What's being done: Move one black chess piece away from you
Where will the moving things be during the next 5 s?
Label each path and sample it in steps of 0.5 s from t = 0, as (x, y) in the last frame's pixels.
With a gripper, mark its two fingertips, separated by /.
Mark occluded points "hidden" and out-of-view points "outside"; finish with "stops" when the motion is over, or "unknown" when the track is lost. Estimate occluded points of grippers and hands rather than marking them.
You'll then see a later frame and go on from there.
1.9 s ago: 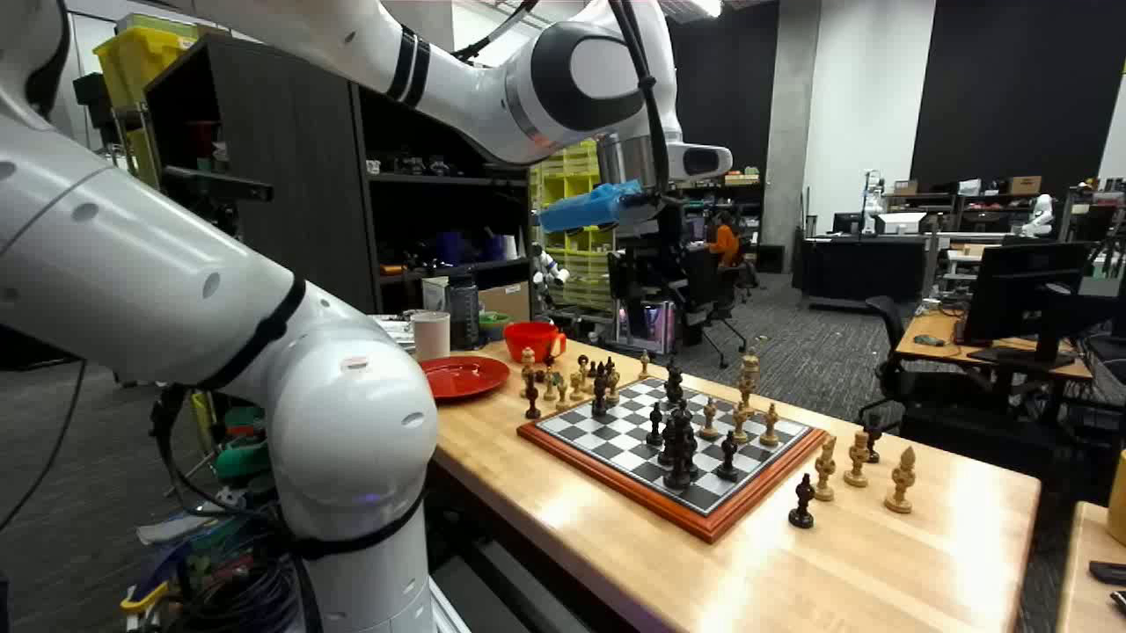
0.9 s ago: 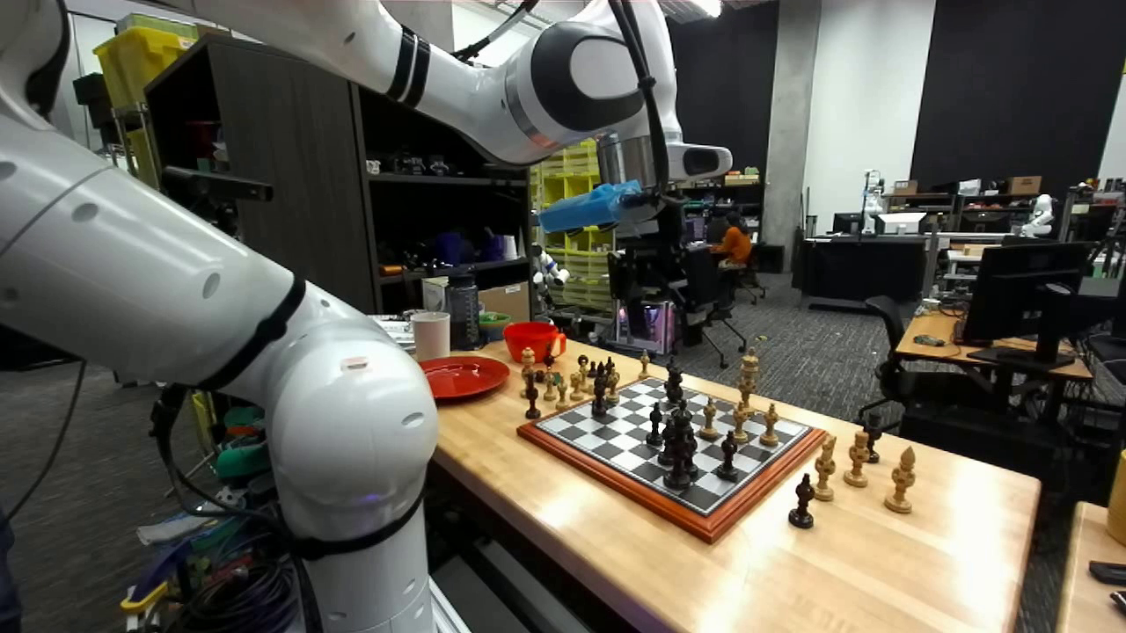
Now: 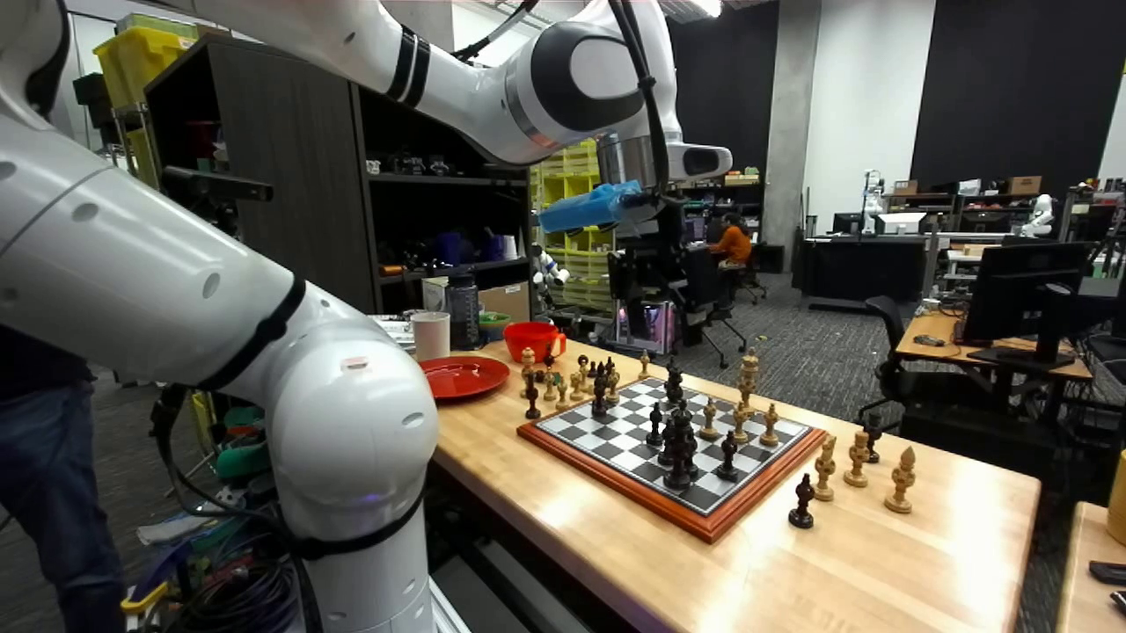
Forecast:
gripper: (693, 349)/(643, 338) (671, 331)/(623, 325) (669, 303)/(624, 301) (691, 301)/(647, 297) stops

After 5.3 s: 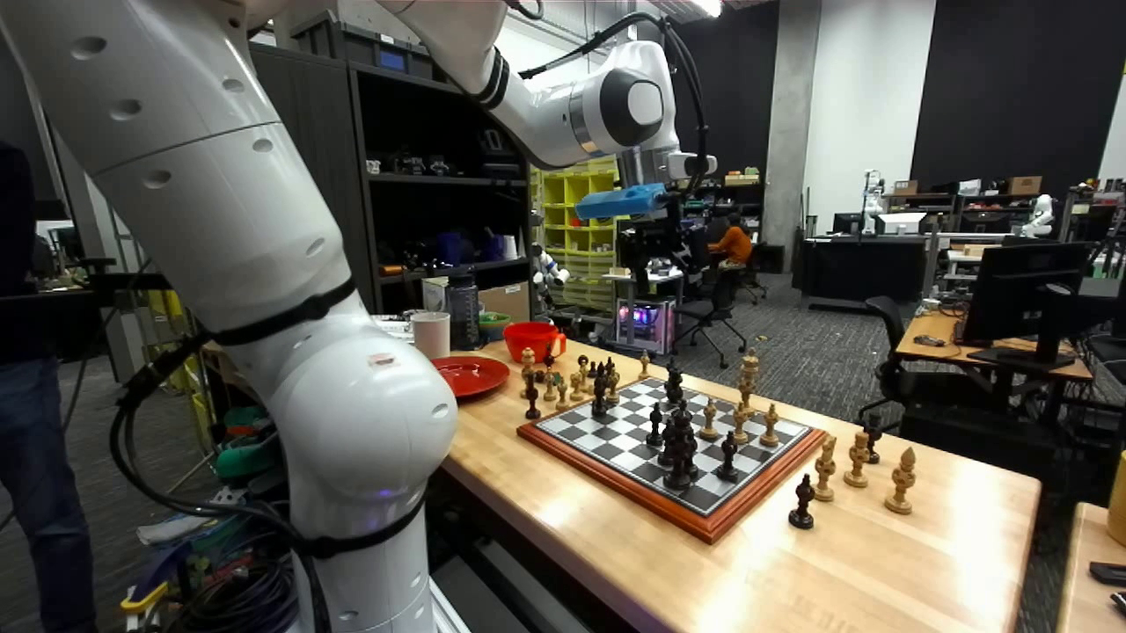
gripper: (691, 300)/(647, 296) (691, 300)/(647, 296) (691, 300)/(647, 296) (691, 300)/(647, 296) (691, 300)/(647, 296) (691, 300)/(647, 296) (694, 298)/(649, 296) (706, 309)/(660, 307) (719, 320)/(673, 317) stops

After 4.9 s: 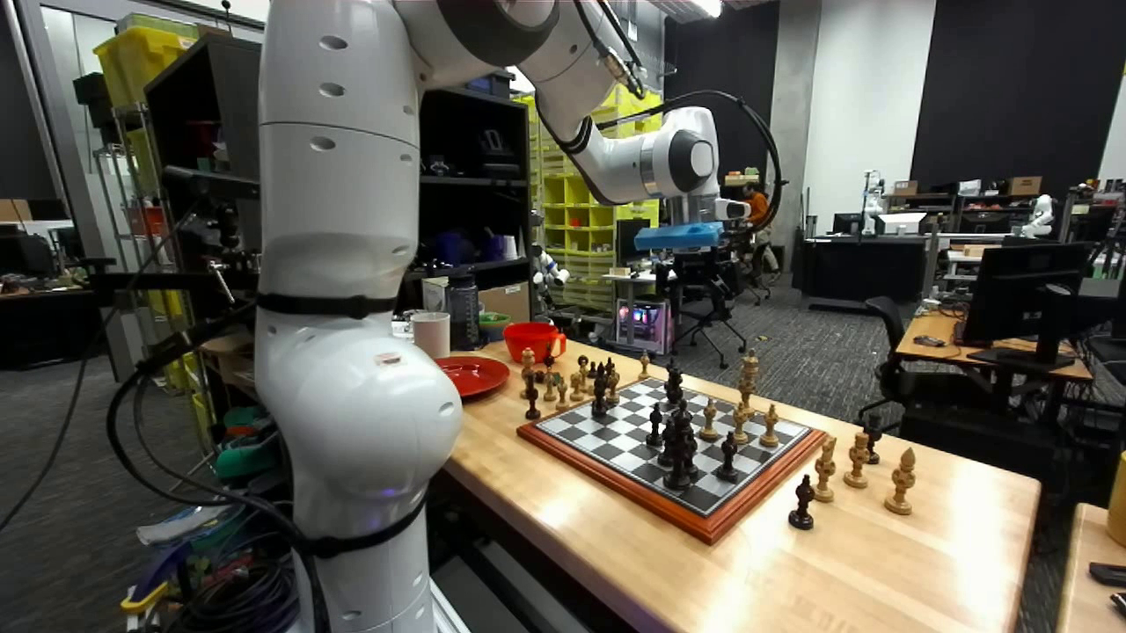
gripper: (723, 321)/(678, 319) (723, 321)/(678, 319) (723, 321)/(678, 319) (723, 321)/(678, 319) (720, 308)/(674, 306) (698, 309)/(651, 308) (674, 365)/(630, 358) (674, 371)/(631, 364) (677, 394)/(633, 385) (673, 413)/(630, 400) (670, 420)/(637, 410)

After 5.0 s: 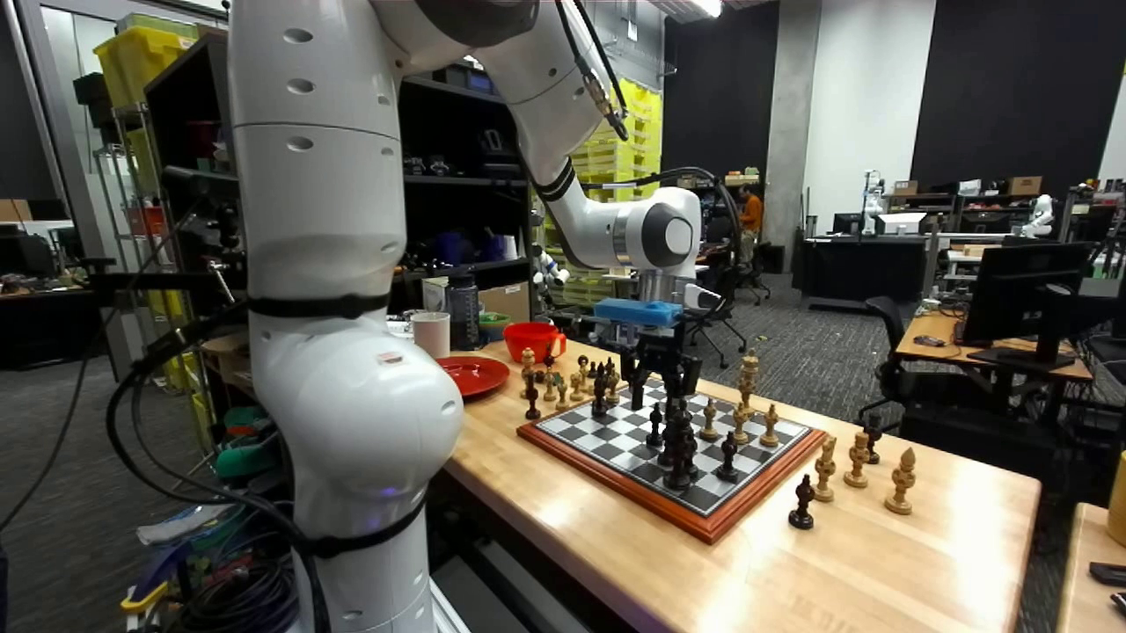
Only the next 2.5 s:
gripper: (670, 420)/(637, 410) (669, 421)/(658, 418) (681, 413)/(669, 409) (683, 412)/(672, 409) (689, 414)/(673, 410) (698, 374)/(659, 367)

